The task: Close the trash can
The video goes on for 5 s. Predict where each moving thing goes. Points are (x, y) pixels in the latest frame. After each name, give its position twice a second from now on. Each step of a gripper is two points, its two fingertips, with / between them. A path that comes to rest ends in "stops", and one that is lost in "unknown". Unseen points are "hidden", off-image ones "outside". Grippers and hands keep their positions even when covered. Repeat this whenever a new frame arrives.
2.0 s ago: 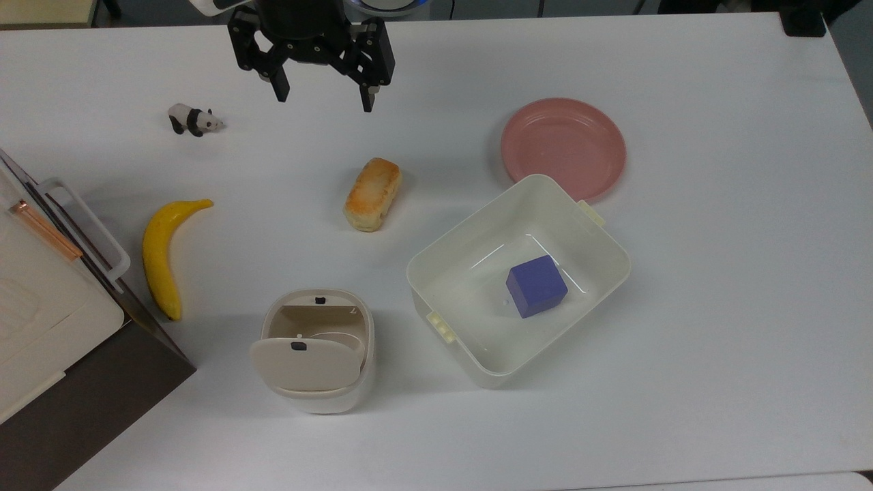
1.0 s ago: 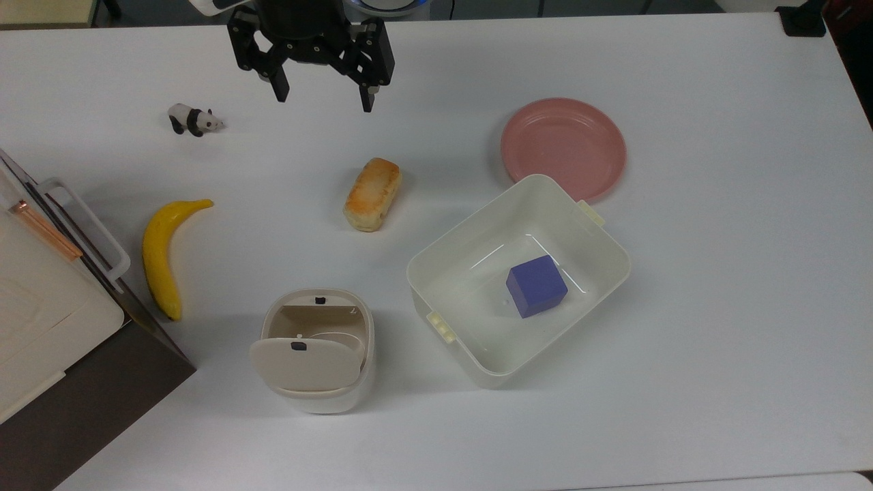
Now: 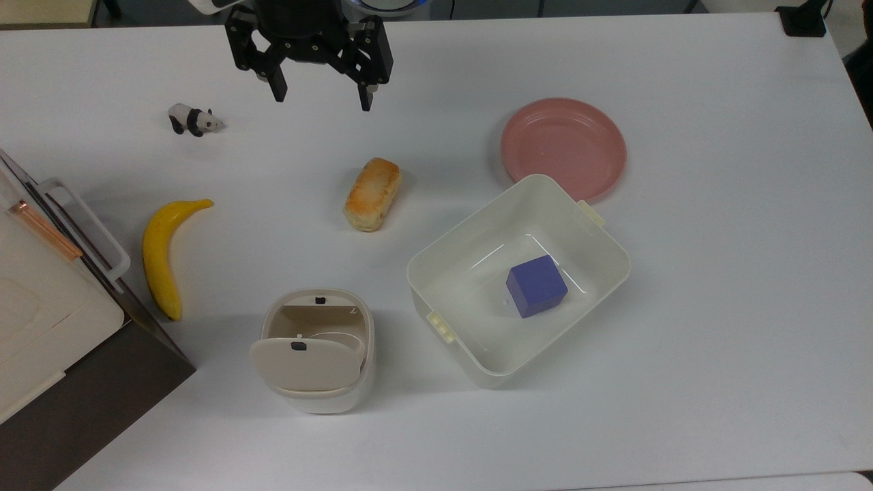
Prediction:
gripper: (286, 97)/(364, 105) (285, 97)/(364, 105) (289, 100)/(365, 105) (299, 107)/(370, 110) (309, 174)/(311, 175) (293, 243)/(294, 243) (302, 321)/(303, 321) (309, 351)/(309, 352) (298, 357)/(299, 357) (294, 347)/(295, 347) (298, 325)/(298, 325)

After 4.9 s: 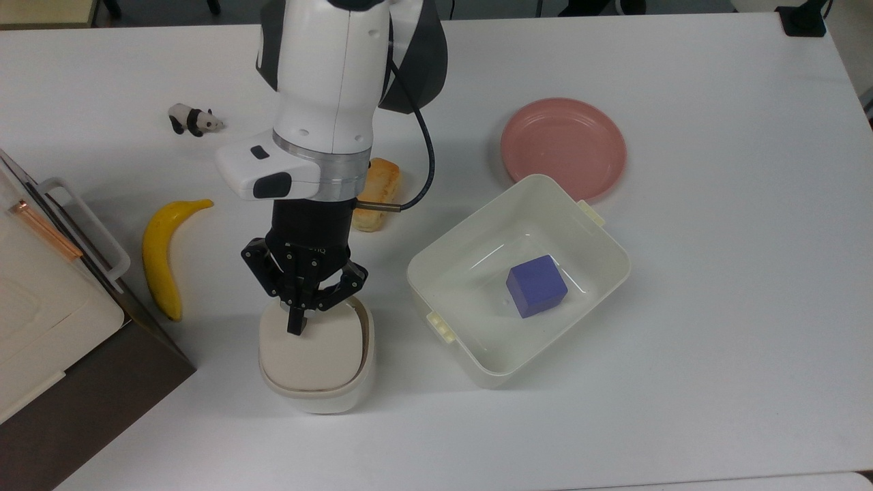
gripper: (296, 330)/(297, 331) (314, 311)/(315, 312) (319, 309)/(320, 309) (320, 308)/(321, 308) (315, 304)/(316, 304) (311, 234)/(312, 234) (354, 102)/(358, 102) (327, 102)/(377, 100) (296, 107)/(377, 106) (260, 108)/(343, 118) (278, 106)/(360, 115)

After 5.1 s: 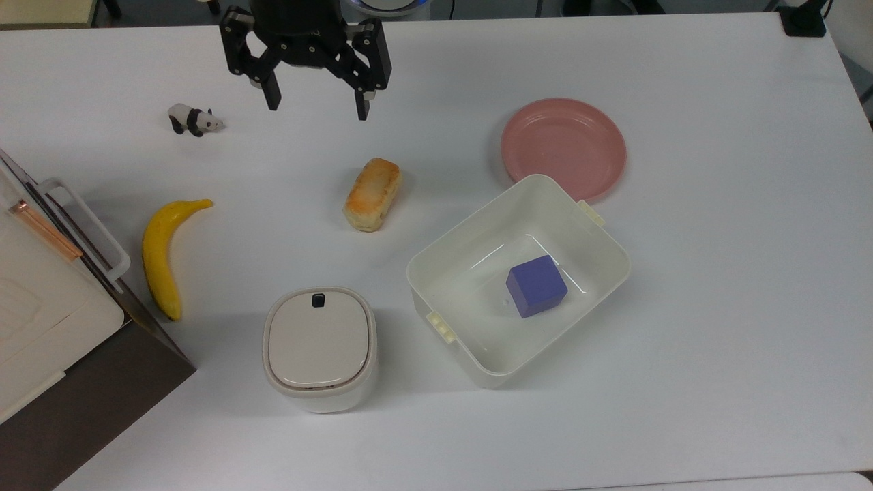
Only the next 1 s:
gripper: (280, 105)/(361, 114) (294, 99)/(372, 110) (300, 99)/(379, 107)

